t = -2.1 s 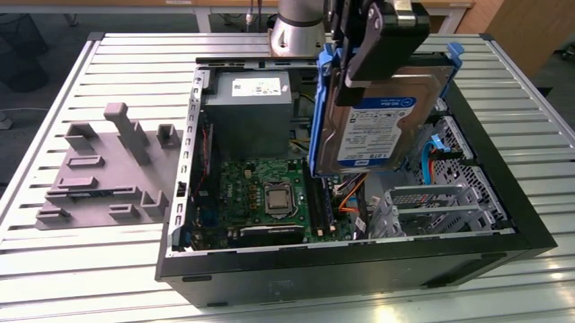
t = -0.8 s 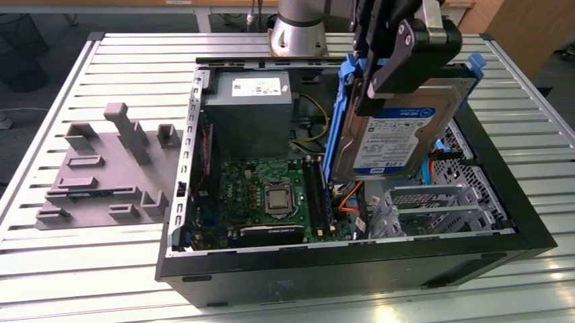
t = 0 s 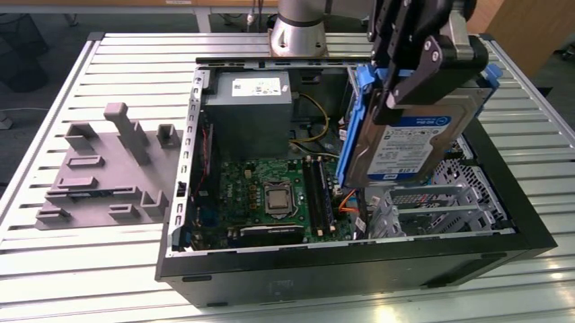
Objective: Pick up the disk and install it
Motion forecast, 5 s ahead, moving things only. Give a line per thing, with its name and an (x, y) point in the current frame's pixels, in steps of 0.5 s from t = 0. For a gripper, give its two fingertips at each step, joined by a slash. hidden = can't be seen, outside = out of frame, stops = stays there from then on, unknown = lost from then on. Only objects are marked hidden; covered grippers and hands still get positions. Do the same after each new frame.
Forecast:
hard drive in blue caddy: (413, 134) (419, 137) (425, 140) (431, 142) (438, 145) (442, 146) (447, 146) (451, 146) (455, 146) stops
gripper: (378, 100)/(385, 120) (386, 107)/(394, 127) (394, 111)/(403, 131) (402, 112)/(411, 133) (403, 113)/(412, 133) (403, 113)/(412, 133) (405, 113)/(414, 133) (417, 114)/(427, 134) (426, 113)/(437, 134) stops

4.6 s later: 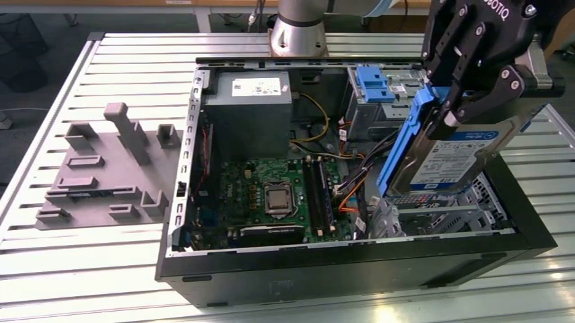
hard drive in blue caddy: (458, 145) (458, 145) (461, 146) (466, 147) (469, 149) (472, 150) (473, 152) (473, 156) (472, 158) stops
gripper: (426, 114)/(437, 134) (426, 114)/(437, 134) (426, 115)/(437, 135) (437, 117)/(447, 137) (441, 118)/(452, 138) (444, 121)/(455, 141) (444, 123)/(456, 143) (444, 126)/(455, 147) stops

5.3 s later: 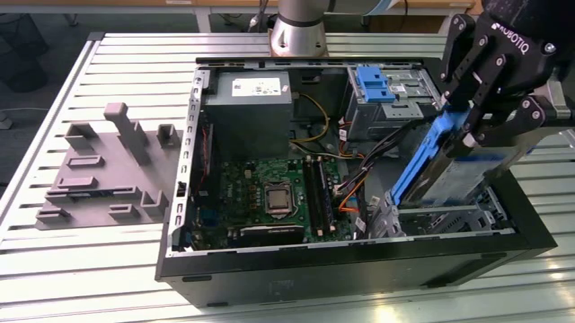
hard drive in blue caddy: (469, 163) (439, 196) (420, 216) stops
gripper: (443, 130)/(454, 151) (438, 133)/(451, 158) (436, 144)/(444, 159) (436, 156)/(437, 158) (433, 161)/(434, 162) (433, 162)/(433, 163) (430, 167)/(430, 167) (426, 171)/(426, 172) (424, 175)/(424, 175) stops

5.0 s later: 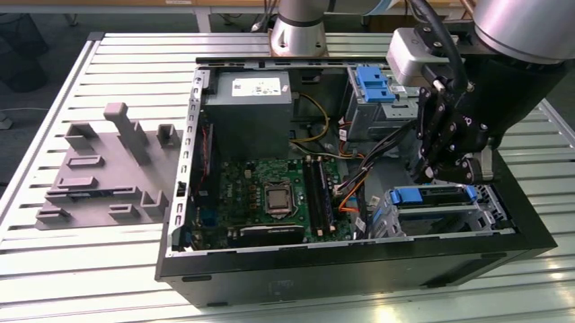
gripper: (421, 178)/(421, 178) (421, 178)/(421, 179) (421, 179)/(421, 179) (422, 178)/(422, 179) (426, 178)/(426, 179) (432, 178)/(432, 178) (437, 178)/(437, 178) (439, 178)/(439, 178) (441, 178)/(441, 178) (447, 177)/(447, 178) (447, 177)/(448, 178)

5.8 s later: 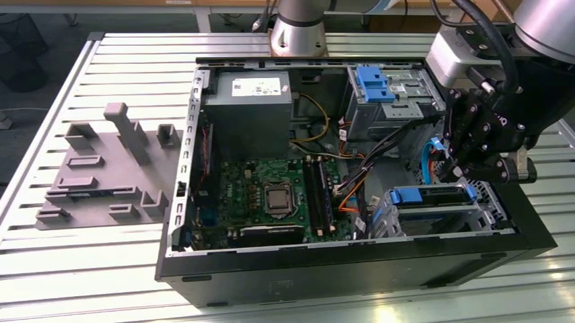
gripper: (448, 177)/(448, 178) (451, 176)/(451, 177) (453, 176)/(454, 176) (453, 176)/(454, 176) (454, 176)/(454, 176) (455, 175)/(455, 176) (456, 170)/(456, 170) (454, 164)/(455, 164) (456, 162)/(456, 162) stops

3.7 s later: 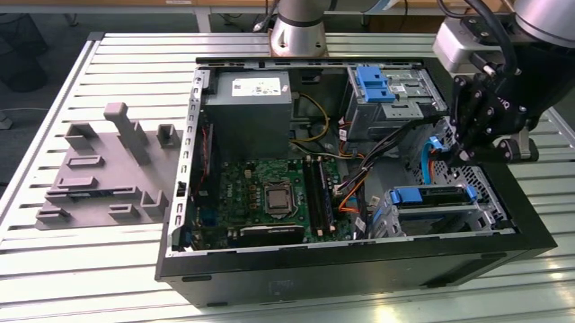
gripper: (454, 162)/(455, 163) (456, 161)/(457, 162) (456, 160)/(456, 160) (454, 156)/(454, 156) (452, 154)/(453, 155) (451, 151)/(453, 156) (450, 150)/(453, 155) (448, 148)/(453, 157) (446, 150)/(451, 159) stops

